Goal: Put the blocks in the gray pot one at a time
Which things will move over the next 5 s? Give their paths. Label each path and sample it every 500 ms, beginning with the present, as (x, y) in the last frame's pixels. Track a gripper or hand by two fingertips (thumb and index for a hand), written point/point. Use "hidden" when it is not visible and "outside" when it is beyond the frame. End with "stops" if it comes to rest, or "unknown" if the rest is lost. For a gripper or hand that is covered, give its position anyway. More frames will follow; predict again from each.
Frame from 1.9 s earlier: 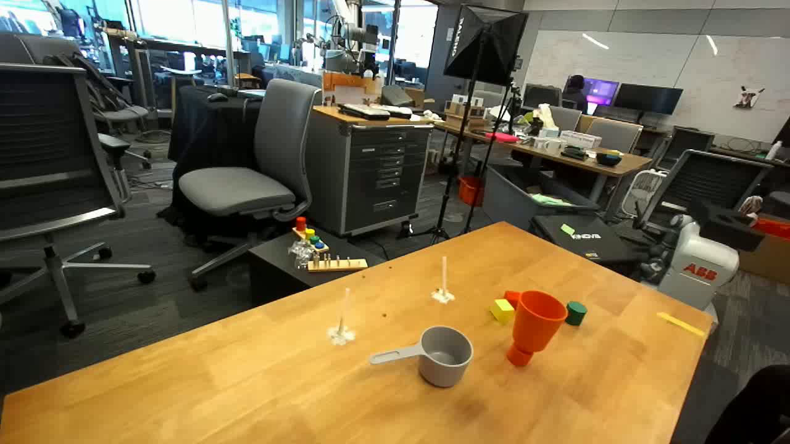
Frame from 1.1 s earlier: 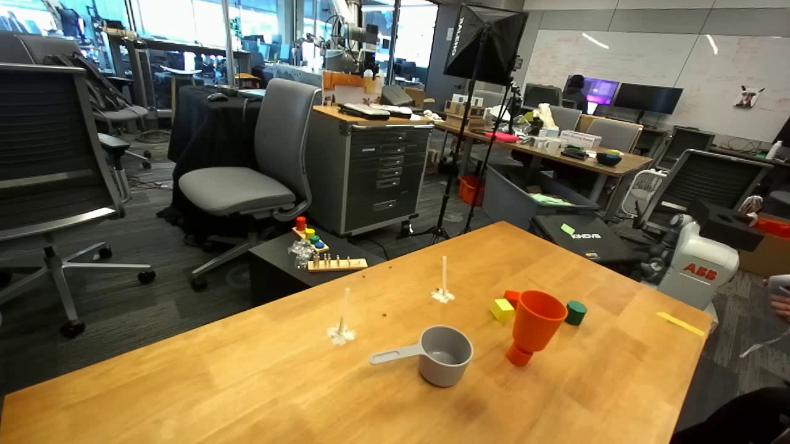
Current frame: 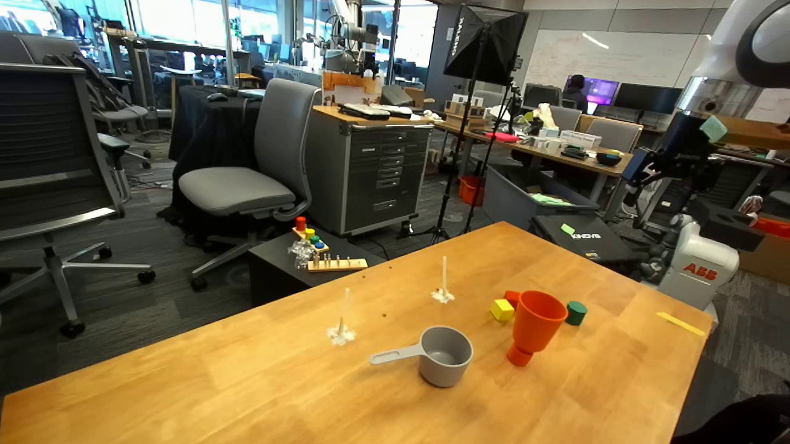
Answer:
green cylinder block: (575, 313) (575, 313) (575, 313) (575, 313) (575, 313) (575, 313) (575, 313) (576, 292) (577, 271) (568, 251) (519, 233)
gripper: (673, 209)/(630, 206) (680, 243)/(635, 241) (671, 285)/(625, 285) (620, 281)/(576, 282) (606, 289)/(563, 288) (597, 298)/(555, 297) (598, 307)/(554, 304) (593, 309)/(573, 307) (603, 297)/(583, 293) (583, 239)/(564, 234) (532, 207)/(511, 201)

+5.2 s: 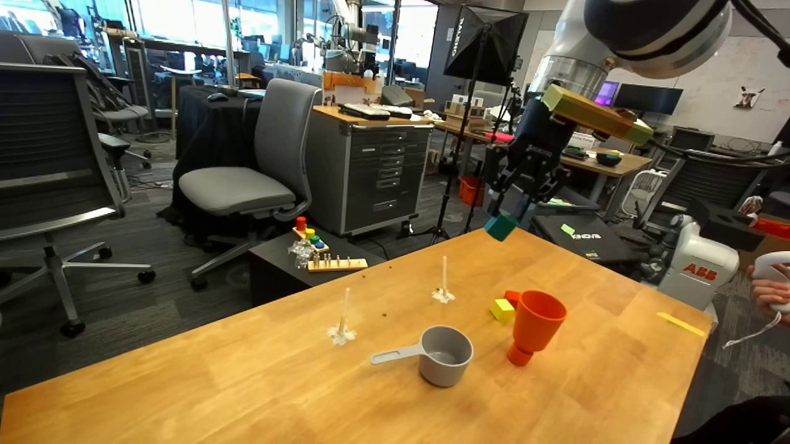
green cylinder block: (500, 226) (470, 285) (447, 336) (448, 365) stops
yellow cube block: (502, 310) (502, 310) (502, 310) (502, 310) (502, 310) (502, 310) (502, 310) (502, 310) (503, 308) (498, 286) (485, 249)
operator's hand: (778, 268)/(750, 271) (776, 290)/(746, 293) (775, 290)/(740, 288) (776, 272)/(743, 267) (768, 288)/(741, 281) (766, 327)/(735, 321) (766, 345)/(736, 339) (762, 357)/(734, 353) (760, 345)/(738, 348) (770, 309)/(751, 316) (787, 279)/(767, 282)
gripper: (515, 221)/(494, 215) (483, 280)/(461, 277) (471, 301)/(446, 299) (486, 283)/(439, 280) (521, 238)/(479, 235) (537, 248)/(496, 247) (542, 286)/(501, 288) (539, 300)/(498, 303) (519, 311)/(497, 313) (507, 300)/(493, 300) (492, 253)/(477, 251)

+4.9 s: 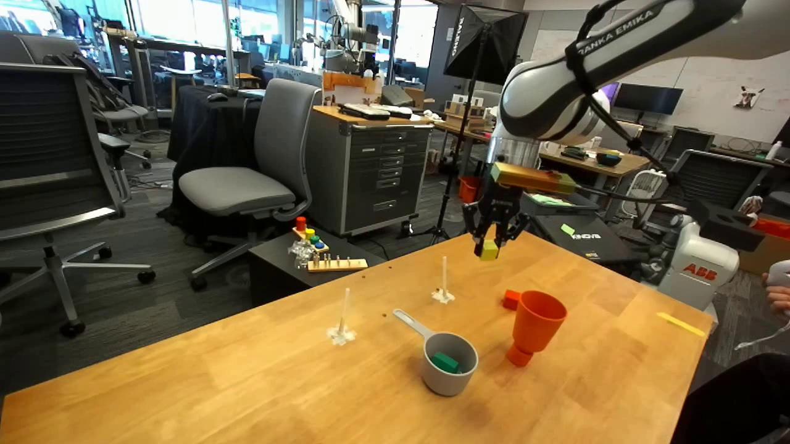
yellow cube block: (488, 250) (476, 265) (468, 312) (462, 357) stops
operator's hand: (786, 275)/(765, 277) (788, 292)/(770, 296) (788, 294)/(770, 297) (788, 295)/(769, 296) (770, 285)/(745, 277) (769, 316)/(750, 323) (769, 347)/(753, 352) (770, 363)/(754, 361) outside outside outside
gripper: (494, 257)/(480, 256) (478, 271)/(463, 269) (469, 329)/(452, 330) (482, 339)/(446, 347) (513, 264)/(472, 271) (541, 240)/(499, 239) (527, 264)/(488, 252) (518, 297)/(482, 281) (514, 300)/(478, 283) (523, 306)/(485, 290) (536, 317)/(496, 302)

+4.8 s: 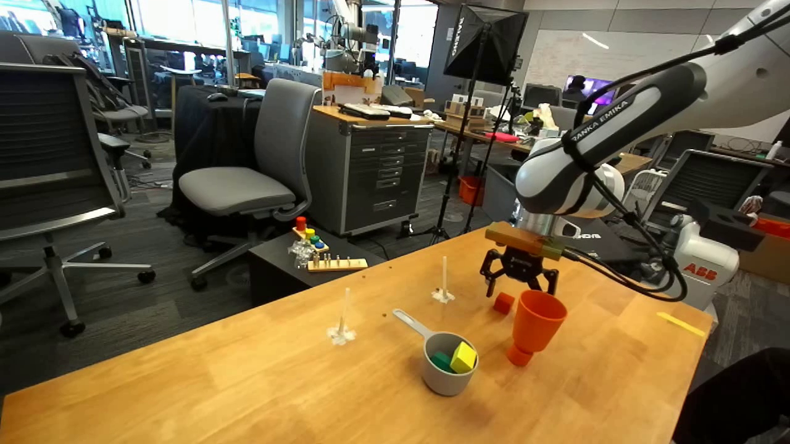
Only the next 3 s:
red block: (504, 303) (511, 305) (519, 307) (503, 266) (474, 272) (461, 326) (441, 351)
gripper: (531, 314)/(491, 298) (537, 316)/(501, 303) (530, 313)/(513, 307) (514, 268)/(497, 262) (484, 269)/(464, 262) (476, 332)/(453, 328) (484, 347)/(441, 344)

